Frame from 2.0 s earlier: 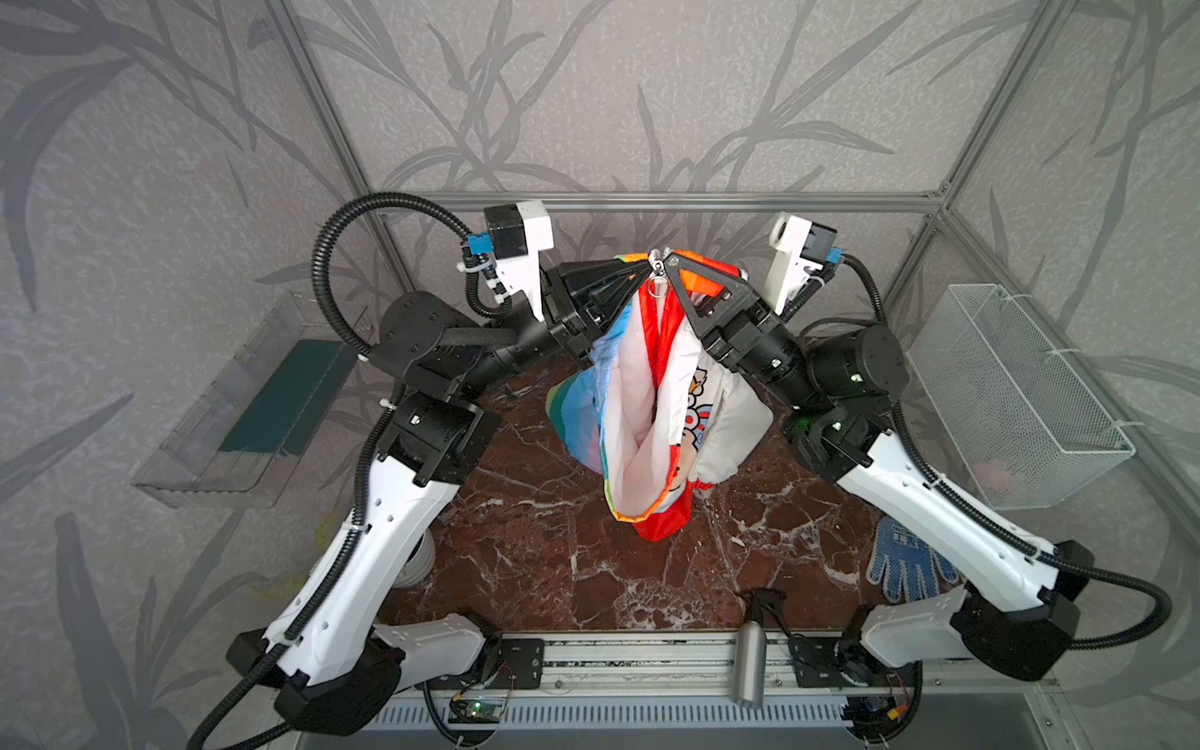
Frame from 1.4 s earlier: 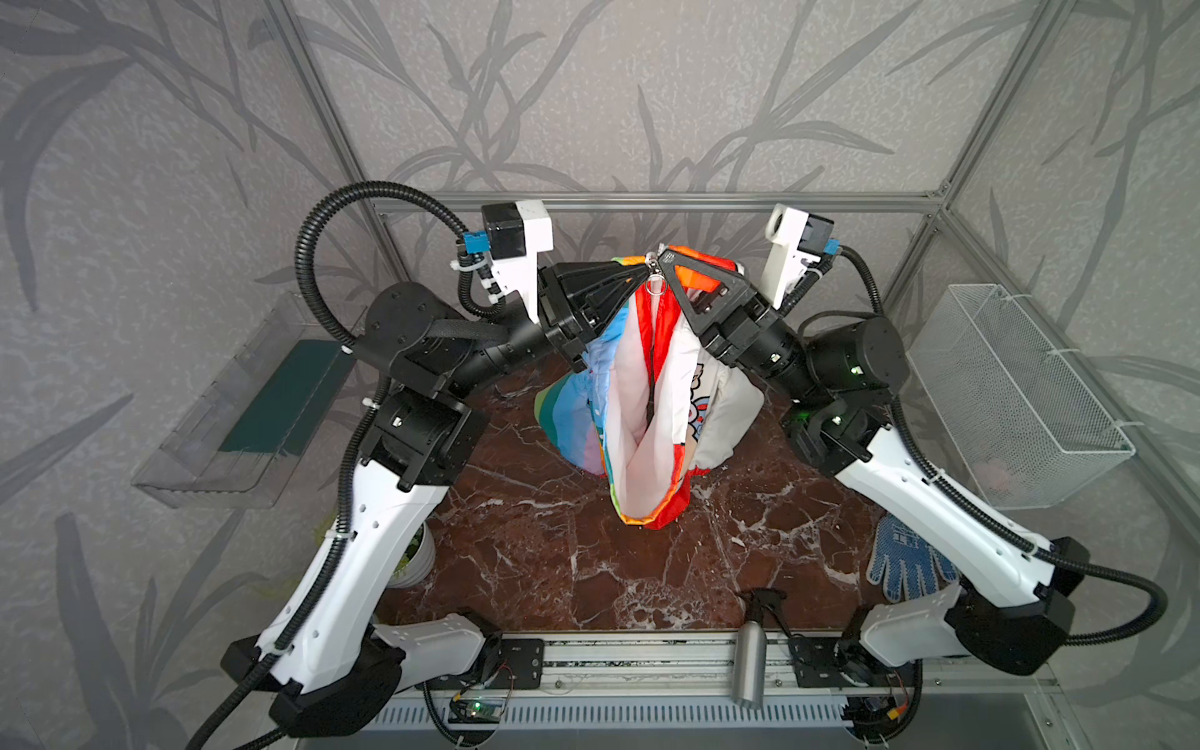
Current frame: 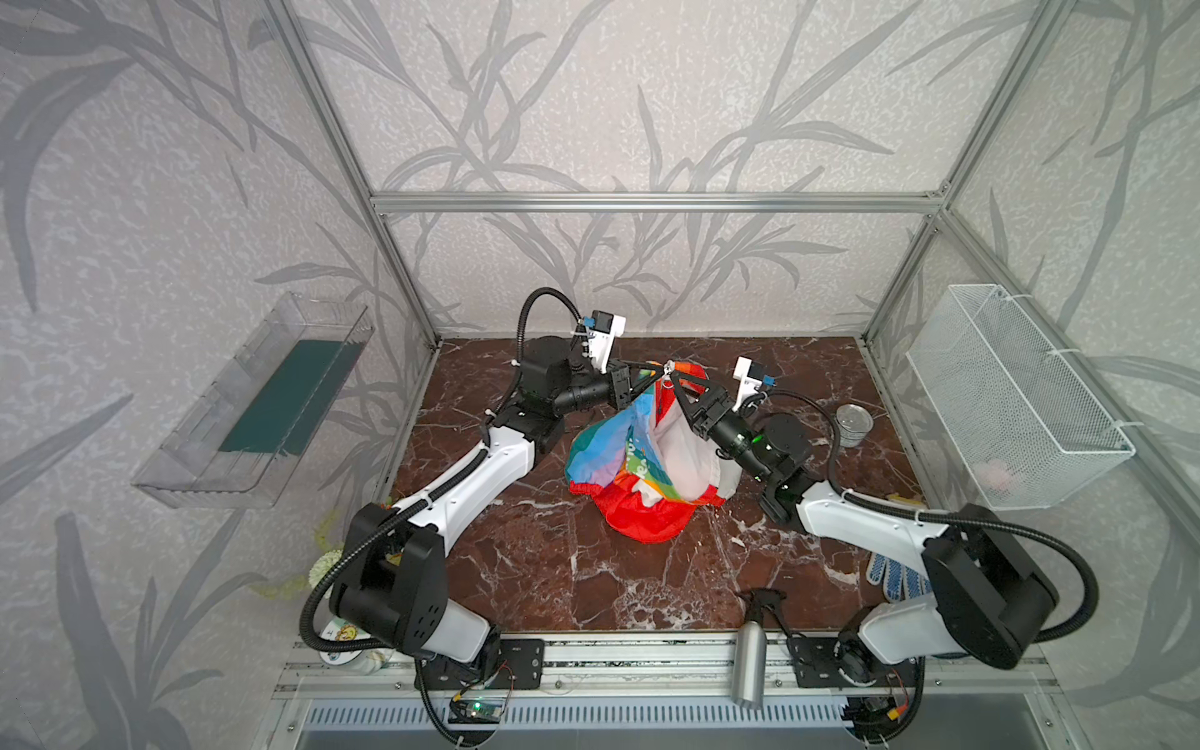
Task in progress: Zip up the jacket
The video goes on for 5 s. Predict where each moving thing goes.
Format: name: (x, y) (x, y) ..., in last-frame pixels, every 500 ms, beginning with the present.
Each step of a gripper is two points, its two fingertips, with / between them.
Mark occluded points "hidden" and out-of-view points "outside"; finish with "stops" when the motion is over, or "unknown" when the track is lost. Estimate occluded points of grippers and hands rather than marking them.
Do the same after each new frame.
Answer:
robot's left gripper: (661, 370)/(662, 370) (662, 370)/(662, 370) (662, 370)/(663, 370) (662, 370)/(662, 370) (661, 371)/(662, 371) (660, 373)/(660, 373) (661, 385)/(661, 385) (653, 411)/(654, 411) (642, 448)/(642, 449) (612, 509)/(612, 509) (597, 525)/(598, 525)
robot's right gripper: (673, 373)/(676, 387) (679, 391)/(684, 408) (664, 387)/(667, 399) (664, 379)/(665, 388) (666, 381)/(666, 382) (667, 381)/(667, 382) (666, 378)/(666, 379) (661, 389)/(661, 390) (681, 394)/(679, 426) (661, 417)/(692, 435) (632, 424)/(660, 445)

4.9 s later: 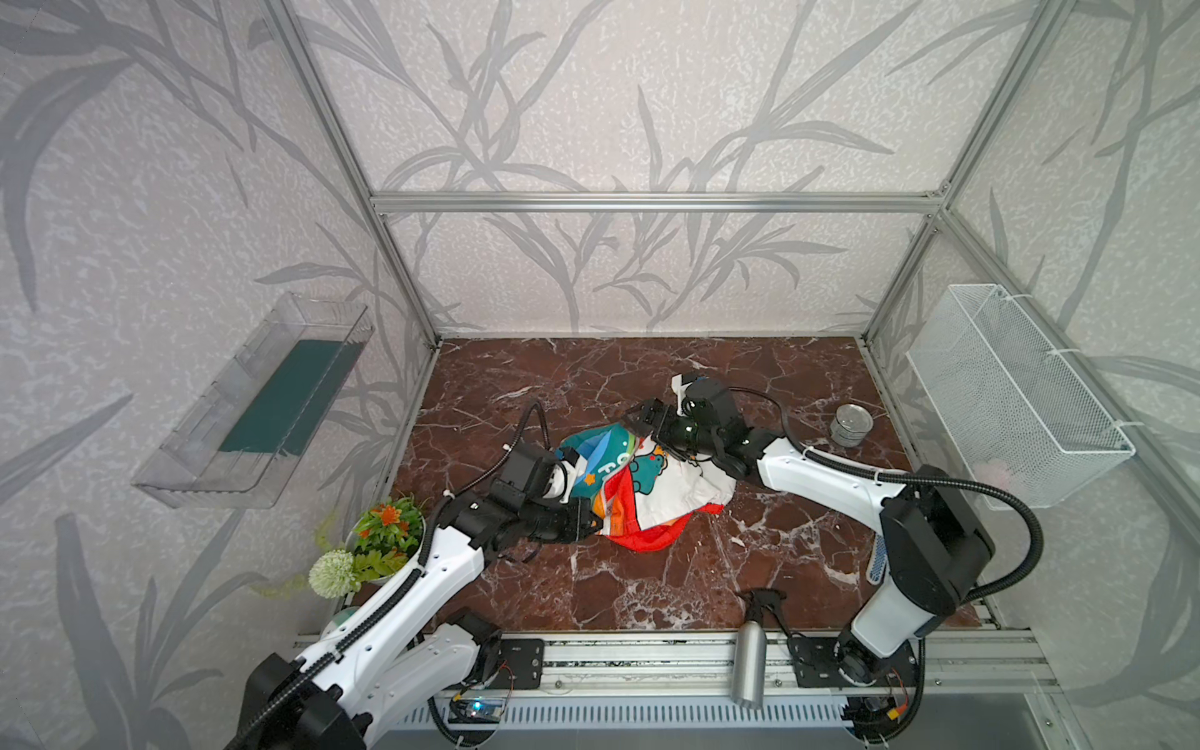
colorful child's jacket: (649, 484) (647, 484) (649, 484) (636, 440) (676, 434) (687, 451) stops
robot's left gripper: (600, 525)/(600, 525) (594, 525)/(595, 524) (591, 523)/(592, 523) (585, 412)/(586, 412) (591, 395)/(591, 395) (589, 496)/(589, 496) (587, 511)/(587, 511) (587, 516)/(588, 516) (587, 530)/(587, 530) stops
robot's right gripper: (623, 416)/(651, 435) (679, 461)/(715, 481) (654, 438)/(696, 440) (679, 407)/(682, 408) (736, 412)/(769, 420) (720, 475)/(755, 474) (628, 480)/(641, 478) (619, 523)/(621, 522) (612, 514)/(613, 513) (601, 508)/(607, 506) (605, 525)/(618, 518)

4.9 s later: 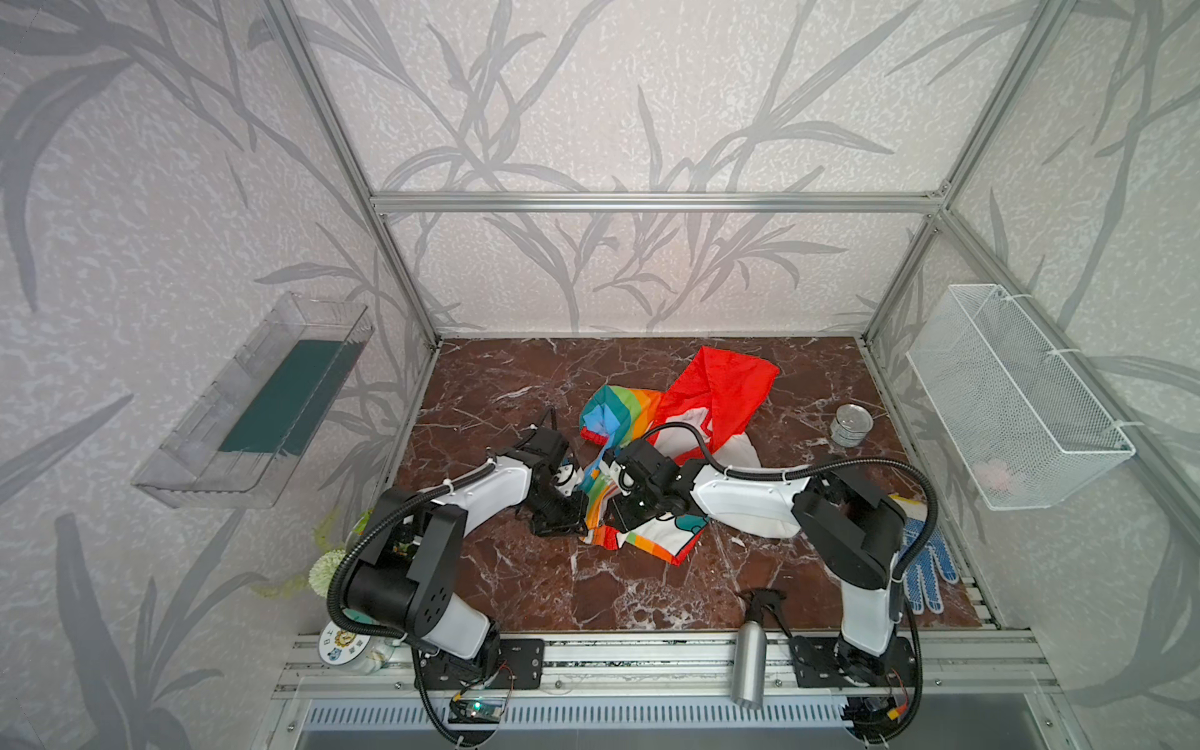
robot's left gripper: (585, 534)/(585, 534) (586, 535)/(587, 535) (586, 534)/(587, 534) (586, 534)/(587, 534) (586, 535)/(587, 535) (586, 535)/(587, 535) (586, 535)/(587, 535) (586, 535)/(587, 535) (579, 517)/(580, 517) (571, 508)/(571, 508) (565, 486)/(565, 486)
robot's right gripper: (604, 522)/(617, 516) (598, 521)/(612, 513) (603, 518)/(608, 516) (602, 513)/(612, 509) (597, 509)/(608, 505) (596, 513)/(604, 509) (600, 516)/(605, 514) (604, 517)/(605, 516) (608, 493)/(609, 493) (627, 462)/(628, 462) (671, 415)/(672, 414)

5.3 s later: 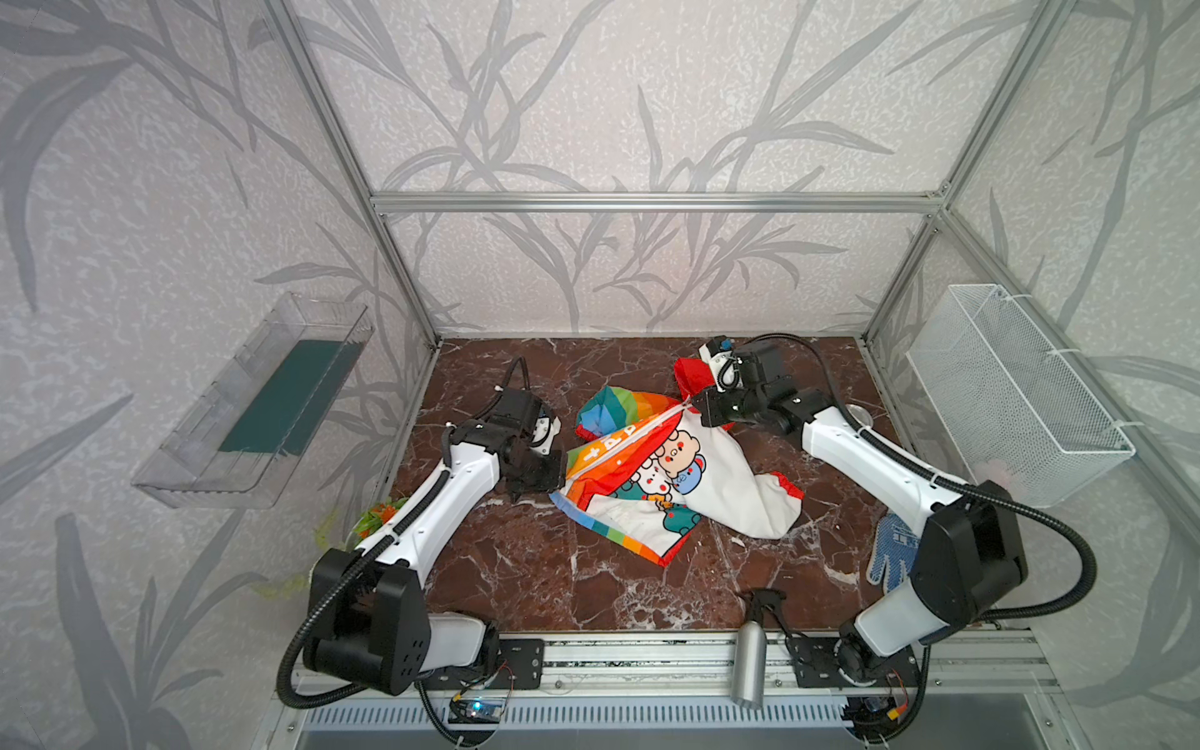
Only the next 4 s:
colorful child's jacket: (673, 465) (672, 461) (671, 446) (672, 435) stops
robot's left gripper: (560, 483)/(561, 483) (562, 452)/(562, 452) (567, 441)/(568, 441) (563, 391)/(586, 394) (505, 420)/(554, 423) (466, 421)/(516, 415) (461, 432)/(510, 424) (477, 445)/(523, 441) (473, 440)/(519, 435)
robot's right gripper: (693, 400)/(695, 400) (712, 396)/(714, 396) (718, 390)/(720, 389) (726, 369)/(747, 367) (748, 410)/(797, 406) (789, 446)/(842, 445) (773, 449)/(820, 445) (767, 438)/(813, 432) (766, 439)/(811, 433)

